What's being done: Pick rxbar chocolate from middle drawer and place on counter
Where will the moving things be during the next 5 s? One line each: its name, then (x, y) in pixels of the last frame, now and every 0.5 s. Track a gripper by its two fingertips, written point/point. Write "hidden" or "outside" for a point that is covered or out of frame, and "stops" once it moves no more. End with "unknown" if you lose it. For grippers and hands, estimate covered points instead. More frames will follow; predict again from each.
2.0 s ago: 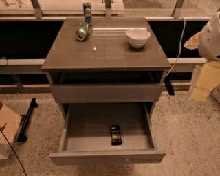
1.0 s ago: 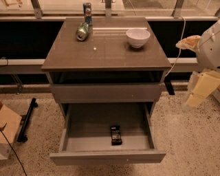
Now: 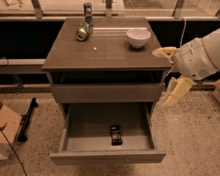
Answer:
robot gripper: (153, 53)/(164, 106) (148, 60)/(159, 109) (145, 66)/(155, 110) (143, 68)/(151, 112) (140, 76)/(143, 118) (133, 82)/(133, 122) (126, 87)/(124, 126) (123, 93)/(120, 131) (121, 100)/(116, 137) (119, 103)/(115, 139) (120, 105)/(114, 140)

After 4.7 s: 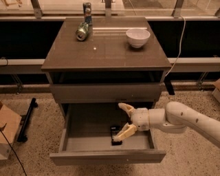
robot gripper: (119, 105)/(114, 140) (120, 106)/(114, 140) (122, 107)/(115, 141) (123, 108)/(116, 140) (122, 107)/(116, 138) (120, 108)/(114, 138) (118, 111)/(111, 141) (116, 113)/(110, 142) (115, 113)/(109, 142) (115, 114)/(109, 143) (116, 115)/(110, 144)

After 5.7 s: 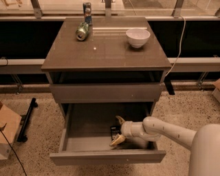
black chocolate rxbar: (116, 135) (116, 135) (116, 135) (116, 135) (120, 126) (119, 127) (119, 127) (123, 127) (128, 123) (134, 115) (139, 108)
robot gripper: (116, 116)/(110, 145) (116, 119)/(110, 147) (115, 123)/(110, 145) (114, 126)/(111, 142) (114, 128)/(114, 132) (113, 128)/(113, 130) (114, 127)/(114, 129) (118, 128)/(118, 130) (123, 122)/(123, 124) (130, 113)/(130, 115) (136, 104)/(136, 106)

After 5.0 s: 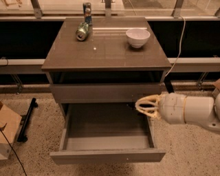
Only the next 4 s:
black chocolate rxbar: (139, 108) (139, 90) (139, 73) (141, 63) (141, 56) (140, 51) (136, 53) (136, 54) (137, 57)
robot gripper: (136, 104)/(136, 106) (136, 84)/(136, 86) (136, 63)/(136, 66) (138, 54)/(138, 57) (138, 45)/(138, 48) (137, 38)/(137, 41) (132, 40)/(132, 42) (133, 38)/(131, 44) (134, 31)/(128, 51)

